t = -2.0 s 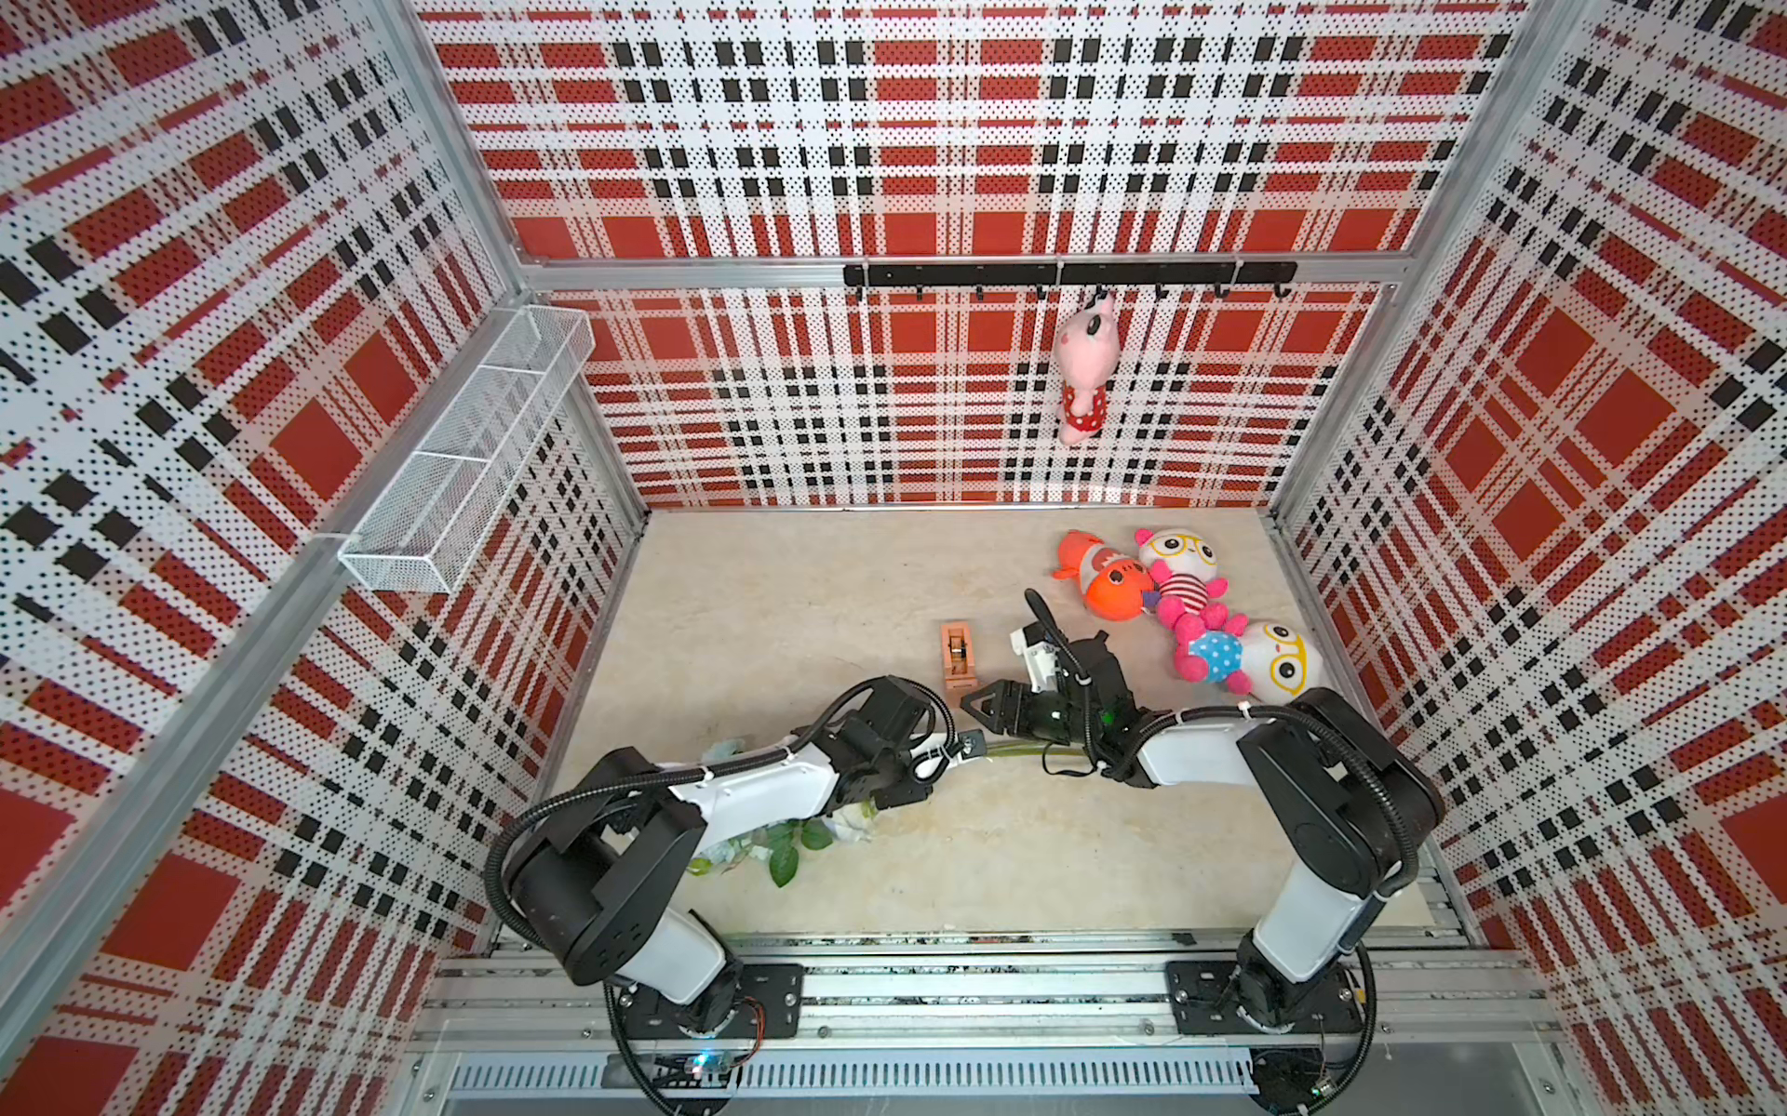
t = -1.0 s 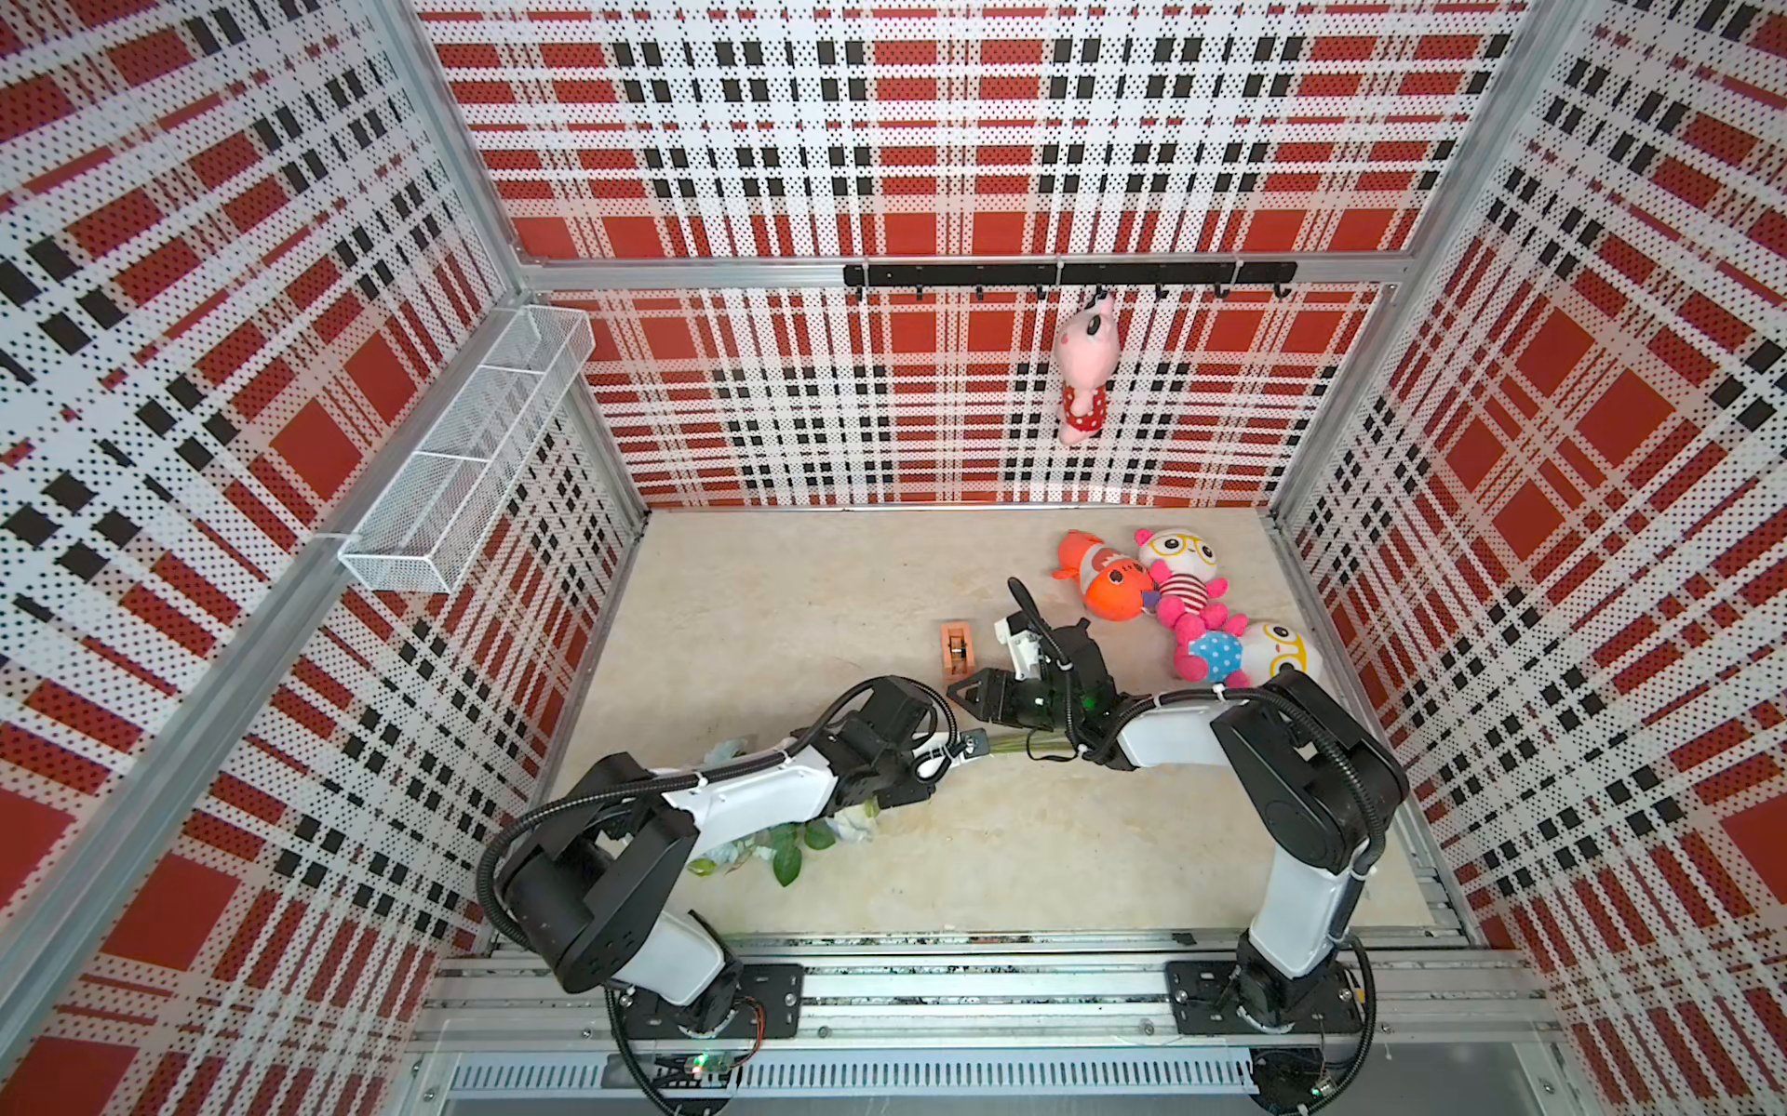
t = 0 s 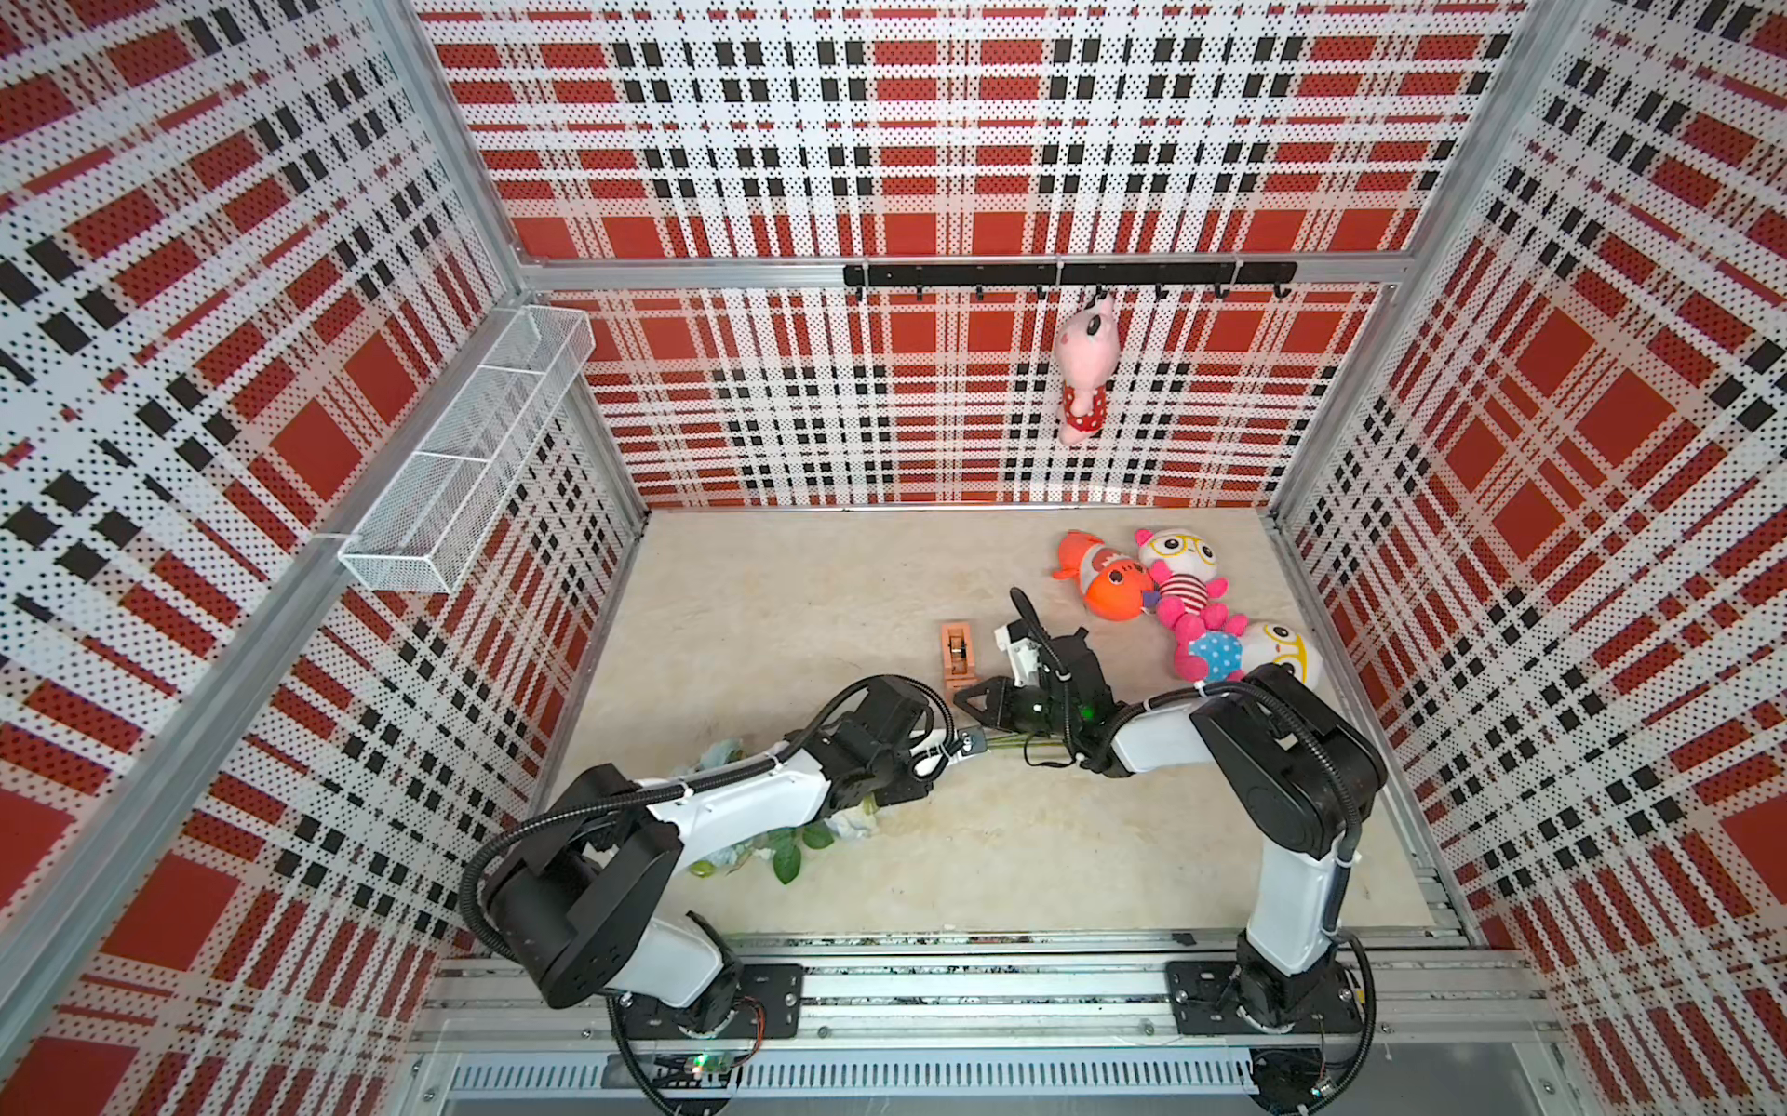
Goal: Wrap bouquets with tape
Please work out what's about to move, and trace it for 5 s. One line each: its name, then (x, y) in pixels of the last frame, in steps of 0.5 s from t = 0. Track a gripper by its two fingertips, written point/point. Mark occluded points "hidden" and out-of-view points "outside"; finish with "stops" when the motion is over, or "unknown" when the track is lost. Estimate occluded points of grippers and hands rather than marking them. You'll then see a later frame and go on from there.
white rose bouquet with long green stems: (849, 781) (849, 781) (849, 781) (846, 787) (843, 768) (839, 750) (840, 722) stops
robot's left gripper: (925, 753)/(927, 758) (923, 751)/(924, 757) (920, 750)/(922, 755) (917, 756)/(918, 762) (920, 749)/(921, 754) (924, 724)/(925, 730) (917, 684)/(919, 690) stops
robot's right gripper: (955, 701)/(956, 702) (955, 702)/(956, 702) (954, 702)/(955, 702) (959, 723)/(961, 723) (973, 705)/(992, 708) (1074, 650)/(1097, 654) (1135, 639)/(1175, 616) (969, 723)/(1003, 682) (959, 701)/(976, 678) (955, 702)/(957, 700) (952, 707)/(952, 705)

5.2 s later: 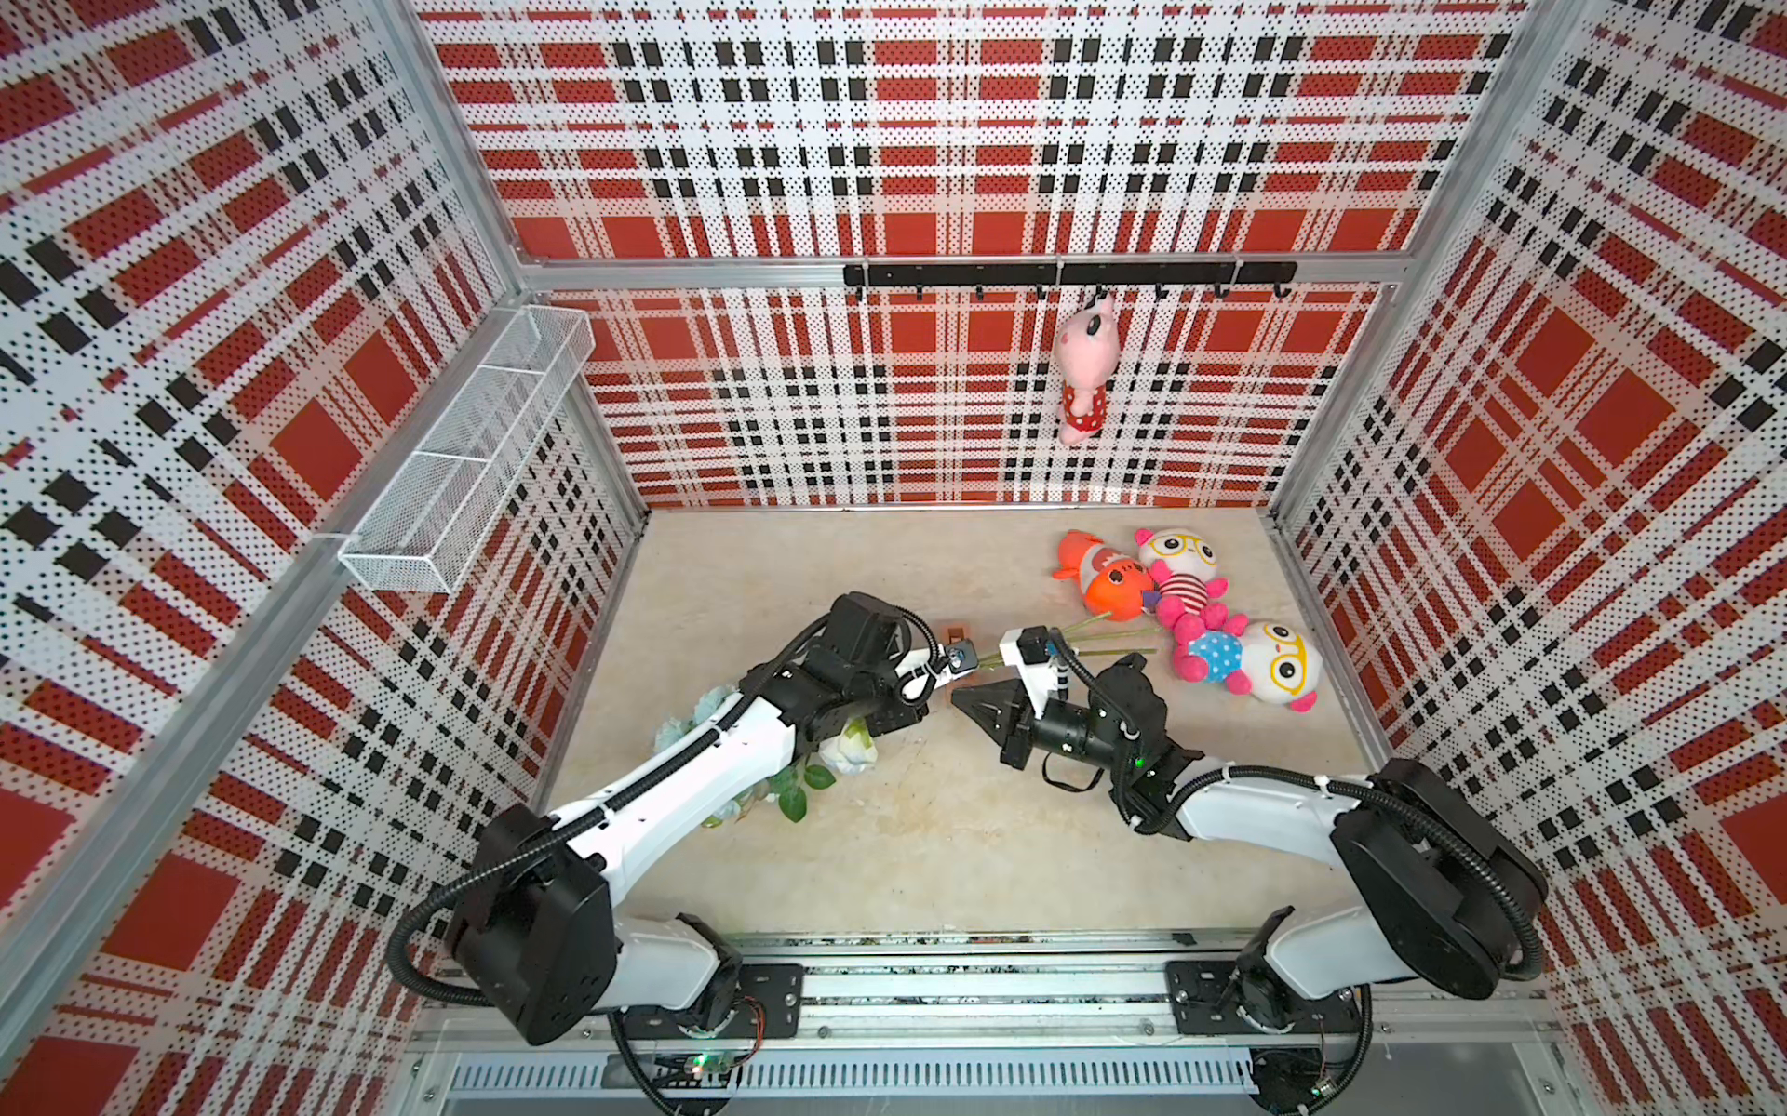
white rose bouquet with long green stems: (846, 717) (843, 720) (843, 731) (850, 716) (854, 720) (855, 724) (857, 728) (860, 738) (870, 759) stops
robot's left gripper: (925, 678)/(926, 683) (924, 686)/(926, 692) (925, 701)/(926, 706) (938, 670)/(940, 675) (938, 686)/(939, 691) (939, 694)/(940, 699) (936, 700)/(938, 706) (938, 709)/(939, 714) (931, 743)/(932, 749) (930, 715)/(936, 764) (733, 596)/(803, 617)
robot's right gripper: (952, 698)/(953, 696) (952, 651)/(967, 644) (1043, 614)/(1072, 607) (996, 767)/(1015, 714) (980, 718)/(995, 671) (975, 704)/(981, 669) (976, 691)/(977, 683) (979, 722)/(979, 693) (1016, 770)/(1033, 698) (1071, 674)/(1135, 631) (1119, 632)/(1189, 623)

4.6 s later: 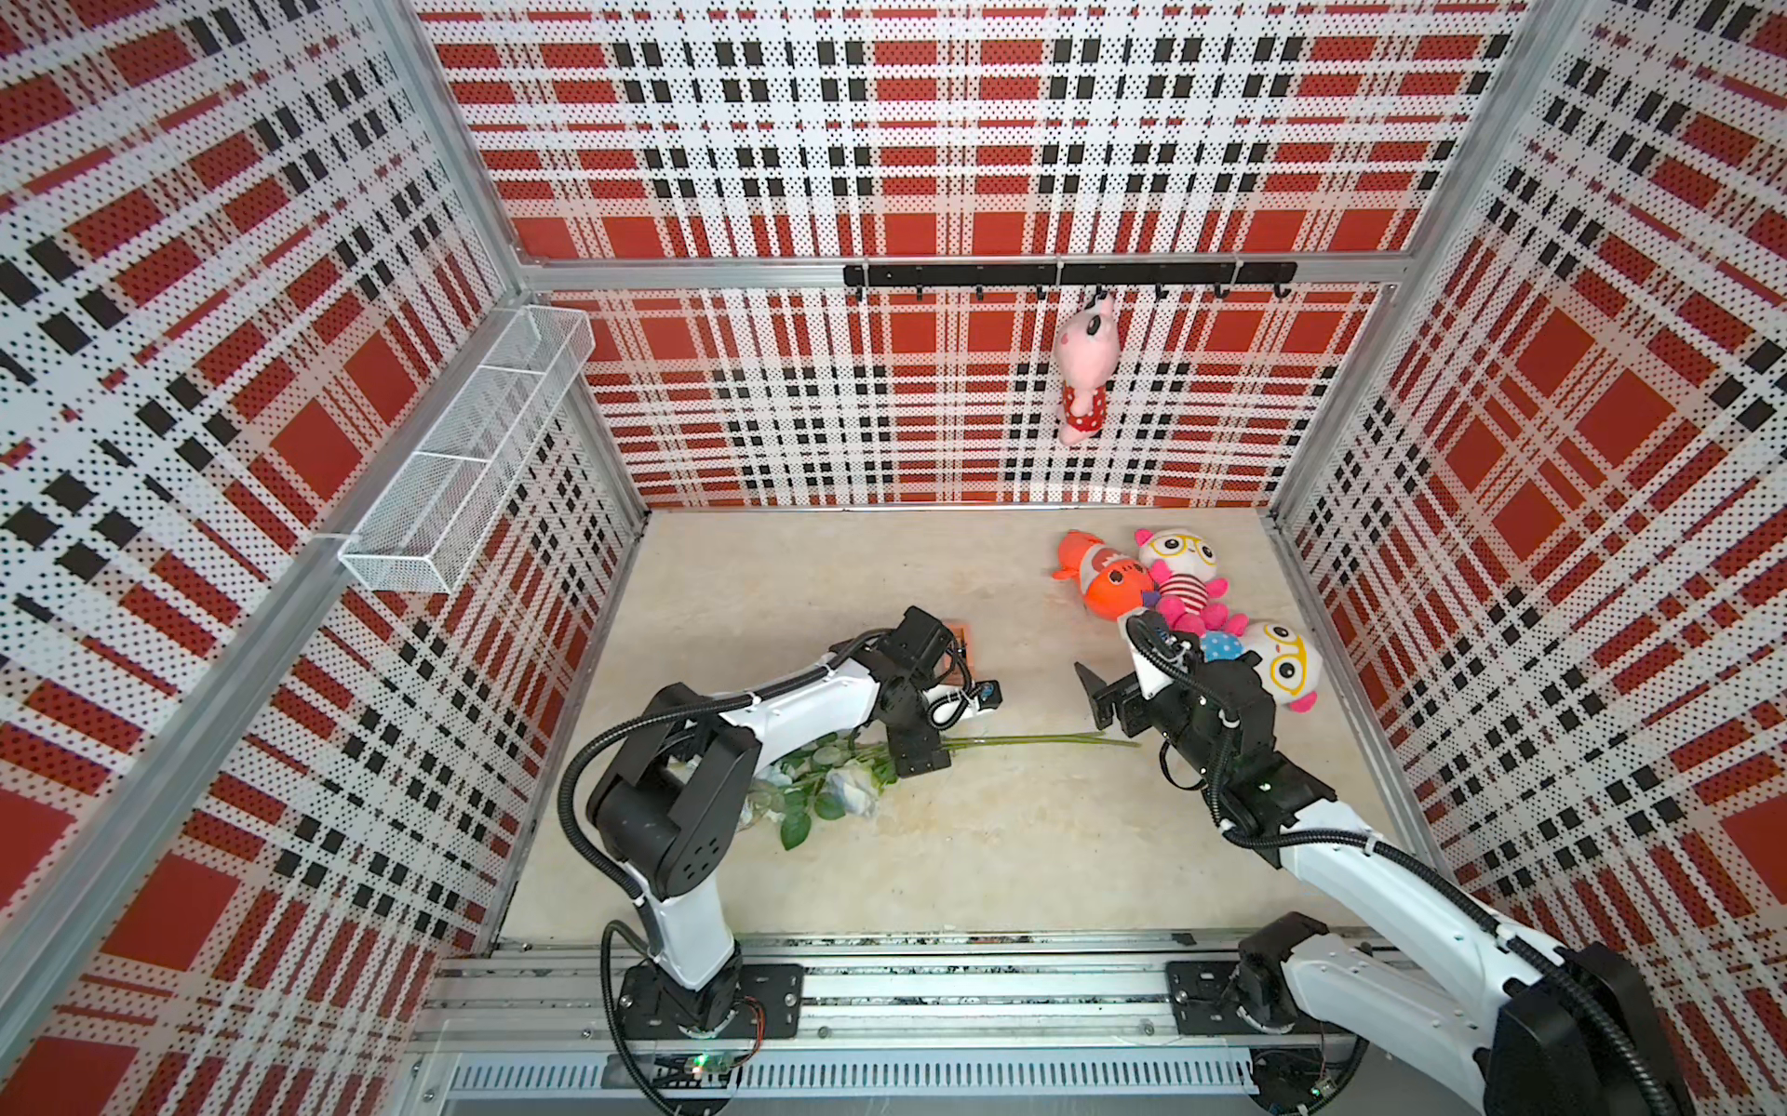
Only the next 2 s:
robot's left gripper: (927, 700)/(938, 765) (663, 633)/(737, 629) (686, 658)/(753, 646) stops
robot's right gripper: (1079, 665)/(1146, 630) (1122, 630)/(1192, 623) (1145, 630)/(1218, 630) (1168, 649)/(1242, 655) (1186, 646)/(1259, 657)

